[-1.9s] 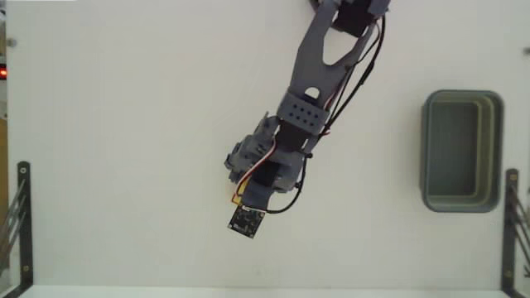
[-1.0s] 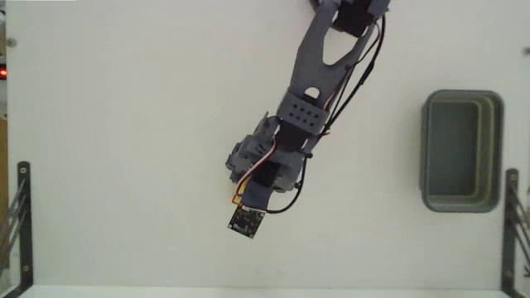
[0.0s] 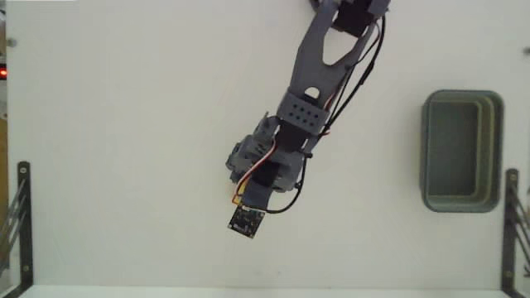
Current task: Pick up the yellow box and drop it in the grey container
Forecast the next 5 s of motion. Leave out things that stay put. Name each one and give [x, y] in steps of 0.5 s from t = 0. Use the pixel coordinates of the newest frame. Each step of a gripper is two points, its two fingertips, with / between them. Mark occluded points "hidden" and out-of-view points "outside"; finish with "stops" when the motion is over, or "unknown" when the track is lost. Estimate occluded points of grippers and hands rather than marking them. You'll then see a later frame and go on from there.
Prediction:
yellow box: [250, 179] [250, 179] [251, 178] [252, 179] [253, 182] [252, 186] [252, 189] [252, 189] [253, 190] [253, 190] [258, 191]
gripper: [256, 196]/[262, 186] [256, 196]/[262, 186] [257, 195]/[263, 184] [257, 198]/[263, 187] [256, 204]/[262, 192] [256, 206]/[262, 194] stops

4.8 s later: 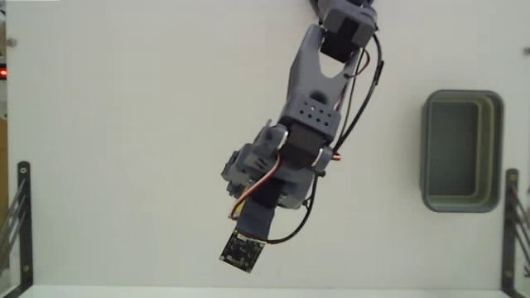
yellow box: [253, 190] [266, 194] [280, 198] [301, 203] [352, 204] [398, 195] [437, 175] [460, 165] [466, 163] [472, 159] [455, 152]
gripper: [257, 209]/[264, 196] [257, 209]/[264, 196] [265, 212]/[271, 199] [307, 221]/[311, 207] [362, 220]/[362, 205] [425, 209]/[421, 195] [469, 184]/[461, 171] [492, 169]/[483, 157] [494, 168]/[485, 156] [497, 165]/[447, 102] [497, 165]/[447, 102]

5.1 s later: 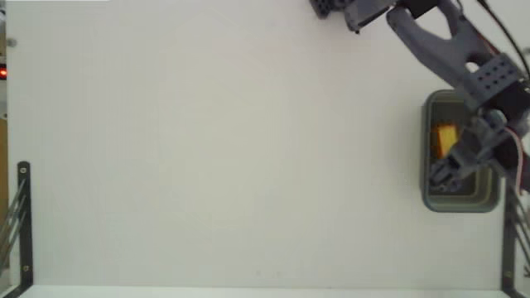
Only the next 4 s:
gripper: [497, 165]/[447, 102] [497, 165]/[447, 102] [496, 165]/[446, 101] [478, 166]/[433, 99] [442, 163]/[409, 93] [408, 151]/[387, 79] [378, 138]/[370, 67] [362, 128]/[361, 59] [361, 126]/[361, 58]

